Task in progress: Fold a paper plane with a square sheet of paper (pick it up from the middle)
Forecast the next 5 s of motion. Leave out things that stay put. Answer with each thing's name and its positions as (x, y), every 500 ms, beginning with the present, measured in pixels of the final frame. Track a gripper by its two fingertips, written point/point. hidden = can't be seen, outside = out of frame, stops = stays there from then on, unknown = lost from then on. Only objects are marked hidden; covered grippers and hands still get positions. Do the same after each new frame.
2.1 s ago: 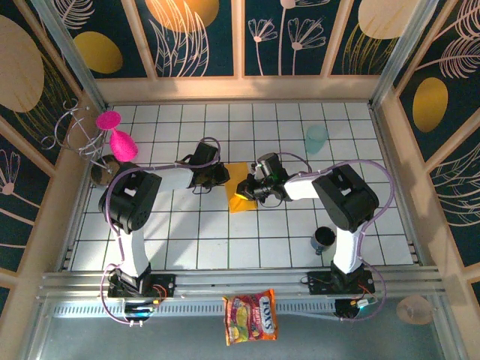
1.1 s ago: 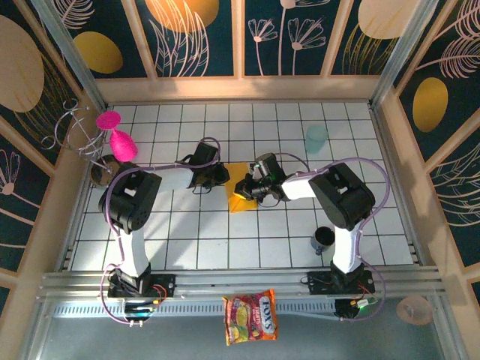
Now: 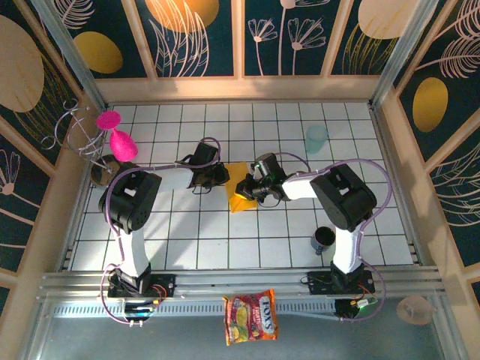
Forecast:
robot's left gripper: (224, 178)/(227, 177) (224, 178)/(227, 177) (224, 178)/(227, 177) (221, 174)/(225, 172) (208, 173)/(213, 170) (213, 181)/(217, 178) (229, 190)/(229, 189) stops
robot's right gripper: (235, 192)/(235, 192) (234, 192)/(235, 192) (236, 193)/(236, 193) (234, 192)/(237, 193) (230, 188)/(237, 193) (230, 188)/(236, 193) (236, 193)/(237, 193) (236, 193)/(237, 193) (235, 184)/(235, 184) (241, 183)/(241, 183) (246, 181)/(246, 181)

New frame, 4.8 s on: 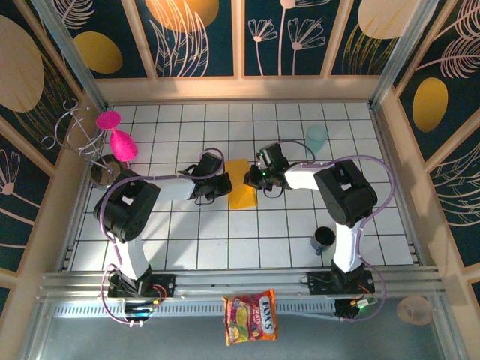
robot's left gripper: (228, 188)/(228, 188) (228, 188)/(228, 188) (227, 188)/(228, 188) (227, 188)/(228, 188) (227, 188)/(227, 188) (229, 181)/(229, 181) (239, 193)/(239, 193) (238, 196)/(239, 195) (236, 199)/(236, 199) (233, 199)/(234, 199) (226, 205)/(227, 205)
robot's right gripper: (245, 182)/(245, 182) (241, 179)/(241, 179) (245, 184)/(245, 184) (258, 174)/(258, 174) (240, 184)/(241, 184) stops

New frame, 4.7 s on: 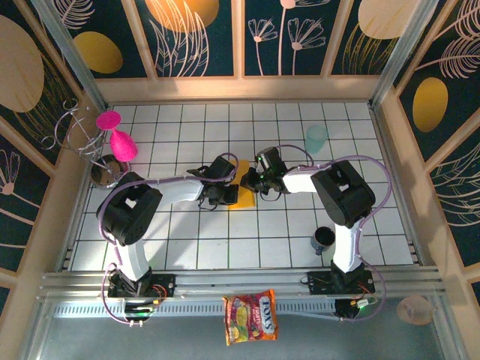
robot's left gripper: (233, 200)/(233, 200) (220, 208)/(220, 208) (234, 197)/(234, 197) (239, 200)/(239, 200) (236, 201)/(237, 201) (232, 205)/(232, 205) (224, 201)/(224, 201) (231, 201)/(232, 201) stops

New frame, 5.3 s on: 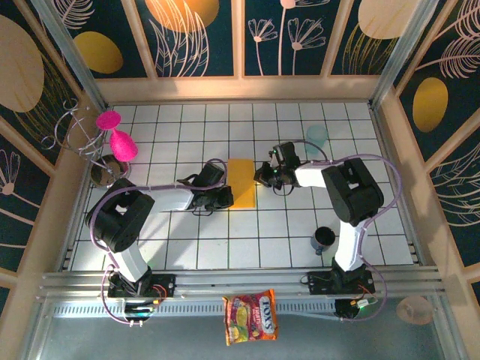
folded orange paper: (241, 184) (241, 184) (241, 184) (241, 183) (241, 181) (242, 150) (241, 145) (240, 145) (232, 143) (222, 147) (222, 161)
robot's left gripper: (230, 202)/(230, 202) (234, 183)/(236, 182) (229, 182)/(232, 181) (227, 183)/(230, 182) (223, 184)/(228, 182) (212, 167)/(225, 158) (227, 162)/(235, 156) (231, 159)/(234, 157) (229, 158)/(230, 158) (203, 153)/(204, 153) (202, 167)/(202, 167)
robot's right gripper: (255, 178)/(255, 179) (253, 179)/(258, 183) (245, 185)/(251, 190) (238, 185)/(241, 188) (236, 185)/(236, 185) (240, 150)/(240, 150) (238, 148)/(238, 148) (239, 150)/(240, 150) (248, 149)/(251, 153) (267, 147)/(274, 151) (280, 146)/(286, 150)

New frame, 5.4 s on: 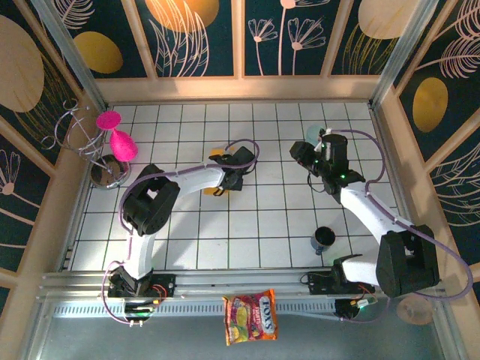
folded orange paper: (221, 173) (221, 173) (221, 173) (229, 175) (235, 178) (235, 178) (235, 177) (235, 177) (235, 177) (235, 176) (232, 174)
robot's left gripper: (223, 180)/(229, 181) (207, 171)/(224, 168) (186, 193)/(205, 182) (194, 192)/(213, 181) (207, 194)/(217, 187) (215, 198)/(222, 193) (219, 198)/(225, 195) (227, 190)/(232, 187) (224, 187)/(226, 185) (225, 186)/(225, 186) (225, 181)/(225, 181)
robot's right gripper: (293, 147)/(299, 151) (254, 163)/(261, 165) (222, 172)/(228, 174) (225, 179)/(232, 179) (236, 182)/(242, 183) (239, 185)/(244, 187) (240, 185)/(245, 187) (240, 185)/(245, 187) (240, 185)/(245, 187) (242, 175)/(253, 177) (229, 187)/(239, 179)

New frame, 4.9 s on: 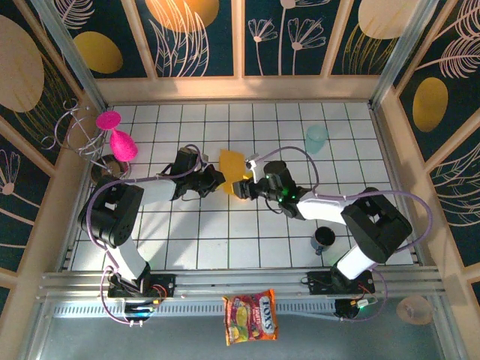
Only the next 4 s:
folded orange paper: (233, 174) (232, 175) (232, 175) (232, 176) (231, 181) (230, 186) (231, 188) stops
robot's left gripper: (225, 181)/(225, 181) (225, 181)/(225, 181) (225, 182)/(226, 181) (225, 182)/(226, 181) (225, 182)/(227, 179) (205, 173)/(214, 166) (222, 167)/(226, 164) (226, 178)/(228, 177) (227, 177)/(228, 177)
robot's right gripper: (233, 183)/(244, 176) (223, 201)/(231, 189) (228, 193)/(234, 185) (228, 191)/(231, 186) (228, 189)/(228, 189) (228, 193)/(228, 193) (227, 204)/(227, 204) (231, 200)/(231, 200) (239, 198)/(239, 198)

